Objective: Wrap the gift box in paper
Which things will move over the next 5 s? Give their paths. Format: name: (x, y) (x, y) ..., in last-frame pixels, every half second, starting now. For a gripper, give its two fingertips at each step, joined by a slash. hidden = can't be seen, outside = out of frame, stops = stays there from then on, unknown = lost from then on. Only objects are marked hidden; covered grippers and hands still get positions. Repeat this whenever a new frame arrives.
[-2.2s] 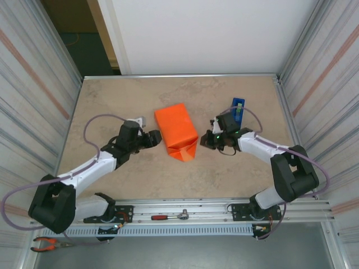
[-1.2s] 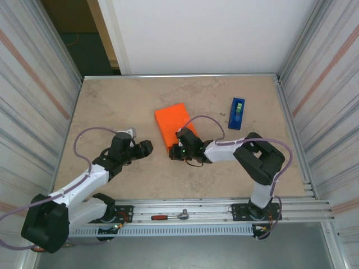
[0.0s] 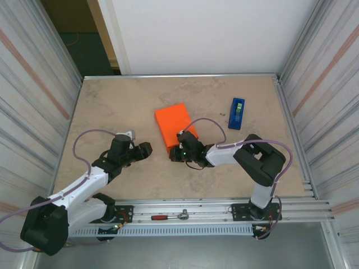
robot's left gripper: (139, 150)/(150, 146) (139, 150)/(150, 147) (139, 149)/(150, 146) (139, 149)/(150, 146) (140, 150)/(151, 147) (140, 150)/(151, 147) (142, 151)/(155, 148) (142, 153)/(157, 150) stops
robot's right gripper: (170, 154)/(170, 154) (172, 156)/(173, 156) (178, 159)/(179, 159) (185, 156)/(186, 156) (194, 148)/(195, 148) (192, 153)/(192, 154) (202, 147)/(207, 149) (204, 149)/(211, 153) (196, 155)/(202, 157) (192, 154)/(198, 156) (190, 155)/(195, 157)

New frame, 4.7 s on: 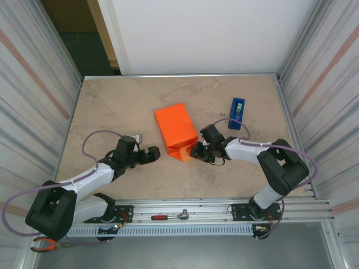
robot's left gripper: (143, 155)/(158, 152) (143, 155)/(159, 152) (143, 155)/(159, 151) (147, 154)/(162, 151) (164, 160)/(169, 161) (180, 166)/(183, 167) (181, 155)/(184, 156) (180, 150)/(183, 151) (179, 150)/(182, 150) (163, 131)/(176, 134) (167, 127)/(180, 140)
robot's right gripper: (191, 154)/(196, 156) (190, 155)/(194, 157) (191, 156)/(194, 157) (193, 156)/(193, 156) (191, 149)/(192, 149) (189, 149)/(190, 149) (189, 147)/(189, 148) (198, 151)/(199, 151) (187, 154)/(187, 154) (185, 146)/(185, 146) (185, 146)/(186, 146)

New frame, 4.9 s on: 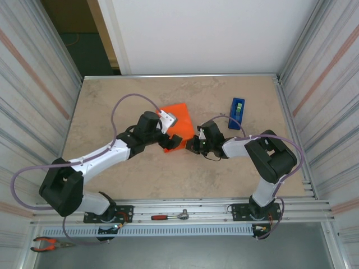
robot's left gripper: (167, 126)/(180, 137) (173, 131)/(181, 148) (171, 131)/(179, 149) (171, 132)/(177, 144) stops
robot's right gripper: (185, 146)/(186, 146) (186, 145)/(186, 145) (186, 145)/(186, 146) (186, 145)/(187, 145) (185, 141)/(186, 142) (213, 125)/(213, 125) (246, 109)/(249, 116) (240, 109)/(242, 114) (239, 110)/(241, 115) (239, 111)/(240, 115) (238, 113)/(239, 116)

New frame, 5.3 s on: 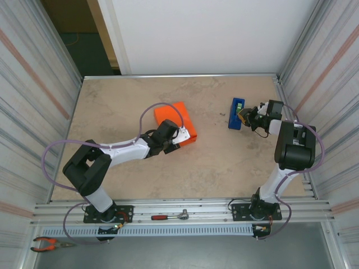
piece of clear tape: (238, 116) (238, 115) (239, 114) (238, 117) (237, 124) (236, 126) (234, 128) (229, 130) (218, 132) (208, 135) (199, 141)
robot's right gripper: (238, 113)/(239, 116) (239, 114)/(239, 115) (240, 111)/(240, 111) (240, 115)/(240, 115) (237, 124)/(237, 124) (237, 125)/(237, 126) (236, 126)/(236, 126) (231, 131)/(231, 131) (225, 127)/(225, 127) (207, 138)/(207, 138) (198, 142)/(198, 142)

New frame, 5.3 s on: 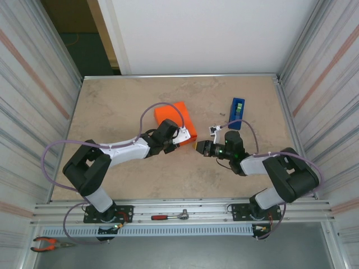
piece of clear tape: (194, 145) (190, 145) (186, 143) (185, 143) stops
robot's right gripper: (193, 144)/(193, 144) (189, 143)/(189, 143) (186, 141)/(186, 141) (185, 139)/(185, 139) (182, 137)/(182, 137) stops

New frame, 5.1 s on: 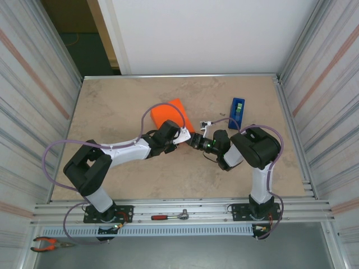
robot's right gripper: (182, 135)/(184, 136) (182, 135)/(184, 136) (182, 135)/(184, 136) (184, 135)/(186, 136) (192, 138)/(193, 138) (186, 140)/(186, 140) (183, 139)/(183, 139) (182, 138)/(182, 138) (182, 137)/(182, 137) (185, 140)/(186, 140) (182, 139)/(182, 139)

